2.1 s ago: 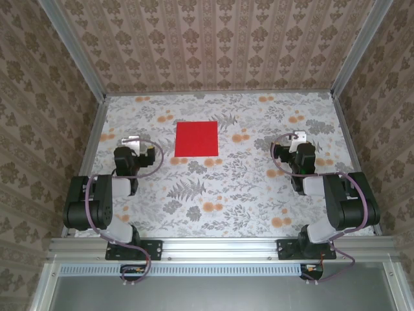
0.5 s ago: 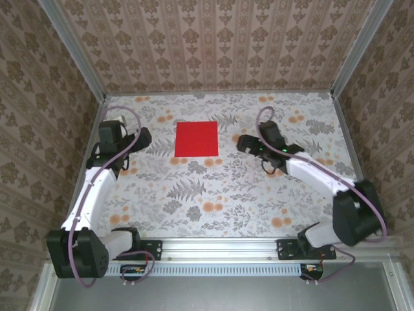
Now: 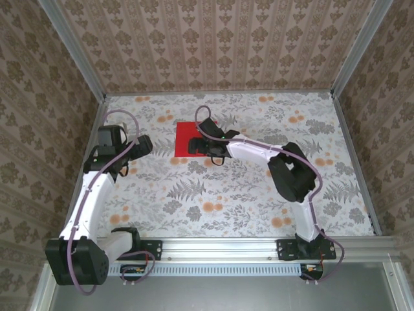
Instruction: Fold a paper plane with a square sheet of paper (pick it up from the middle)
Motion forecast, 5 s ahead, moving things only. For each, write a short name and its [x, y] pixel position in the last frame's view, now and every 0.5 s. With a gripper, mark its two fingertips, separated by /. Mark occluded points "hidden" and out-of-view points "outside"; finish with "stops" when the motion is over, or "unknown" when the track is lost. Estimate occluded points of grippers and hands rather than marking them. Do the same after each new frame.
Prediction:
red square paper sheet: [197, 139] [196, 138] [214, 159] [231, 182] [231, 182] [231, 182] [232, 181] [232, 180] [223, 177] [214, 175] [217, 175]
robot's left gripper: [124, 151]/[146, 143] [124, 151]/[146, 143] [125, 152]/[147, 144] [125, 154]/[147, 146] [125, 155]/[147, 146] [126, 156]/[148, 147] [126, 156]/[148, 148] [126, 156]/[148, 148] [132, 157]/[153, 149] [160, 157]/[177, 149] [178, 162]/[193, 153]
robot's right gripper: [193, 148]/[212, 150] [187, 148]/[206, 150] [209, 172]/[228, 171] [223, 187]/[245, 183] [221, 184]/[242, 178] [221, 187]/[242, 181] [223, 186]/[243, 181] [227, 184]/[243, 180] [220, 181]/[226, 182] [215, 174]/[220, 176] [220, 179]/[230, 183]

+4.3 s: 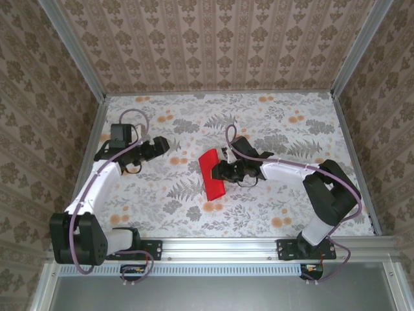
red square paper sheet: [212, 174] [216, 175] [220, 176] [223, 176] stops
robot's left gripper: [149, 155]/[166, 146] [172, 160]/[188, 151] [183, 166]/[198, 159] [191, 166]/[205, 161] [201, 169]/[212, 165] [208, 167]/[212, 165] [214, 169]/[214, 169] [215, 168]/[215, 168] [211, 163]/[211, 163] [213, 164]/[213, 164] [214, 167]/[214, 167]
robot's right gripper: [212, 176]/[218, 178] [219, 179]/[226, 182] [220, 178]/[232, 181] [225, 176]/[236, 179] [227, 179]/[236, 180] [227, 180]/[237, 180] stops

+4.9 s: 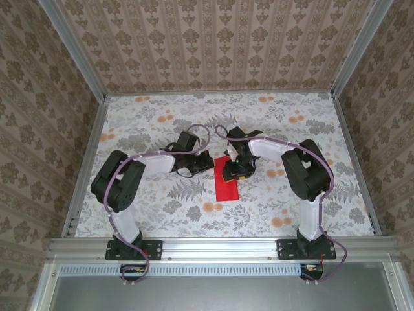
robot's left gripper: [214, 166]/[214, 166] [216, 171]/[216, 171] [216, 173]/[216, 173] stops
robot's right gripper: [229, 182]/[238, 180] [229, 182]/[239, 180] [229, 182]/[239, 181] [233, 180]/[244, 179] [229, 171]/[232, 172] [223, 175]/[224, 175] [230, 176]/[231, 176] [235, 167]/[237, 167] [230, 167]/[231, 167] [234, 158]/[235, 158] [232, 163]/[233, 163]

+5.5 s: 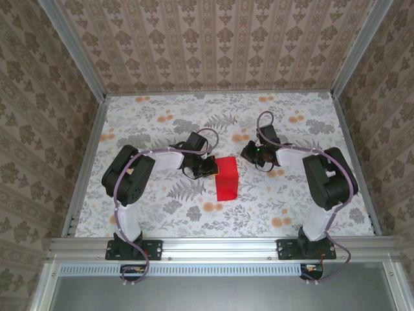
robot's right gripper: [242, 155]/[242, 156] [235, 178]/[236, 179] [236, 184]/[237, 185] [233, 181]/[234, 181] [236, 188]/[237, 189] [236, 188]/[237, 188] [236, 196]/[237, 197] [238, 197]/[239, 197] [232, 190]/[232, 191] [237, 199]/[238, 199] [234, 172]/[235, 173]

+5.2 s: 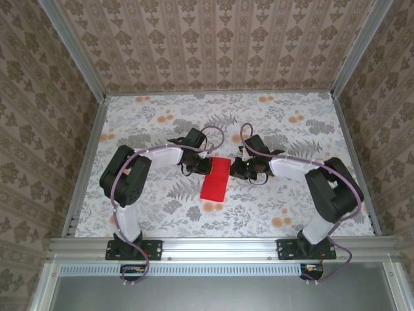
red square paper sheet: [216, 179] [211, 179] [218, 181] [231, 187] [231, 187] [230, 187] [227, 187] stops
robot's left gripper: [208, 172]/[208, 172] [204, 172]/[204, 172] [203, 165]/[203, 165] [225, 187]/[225, 187] [221, 192]/[221, 192] [211, 184]/[211, 184] [213, 185]/[213, 185] [217, 186]/[217, 186] [223, 191]/[223, 191] [223, 193]/[223, 193] [224, 195]/[224, 195]
robot's right gripper: [230, 174]/[231, 174] [219, 166]/[220, 167] [234, 171]/[234, 172] [251, 186]/[251, 186] [249, 185]/[251, 187] [236, 184]/[237, 185] [228, 189]/[228, 189] [230, 195]/[230, 195] stops

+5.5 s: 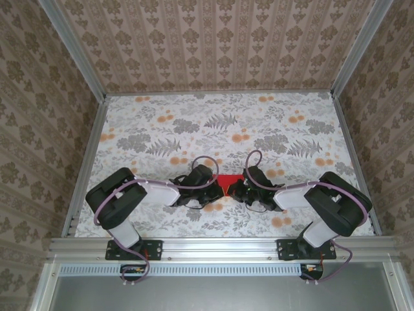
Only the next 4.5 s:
robot's left gripper: [222, 194]/[222, 194] [219, 189]/[219, 189] [218, 191]/[218, 191] [218, 191]/[218, 191] [218, 191]/[218, 191] [218, 191]/[218, 191] [218, 191]/[218, 191] [217, 190]/[217, 190] [216, 185]/[216, 185] [214, 185]/[214, 185]
robot's right gripper: [227, 192]/[227, 192] [227, 192]/[227, 192] [227, 193]/[227, 193] [226, 194]/[226, 194] [248, 190]/[249, 190] [235, 187]/[235, 187] [228, 192]/[228, 192] [250, 189]/[250, 189] [233, 184]/[234, 184] [232, 185]/[232, 185]

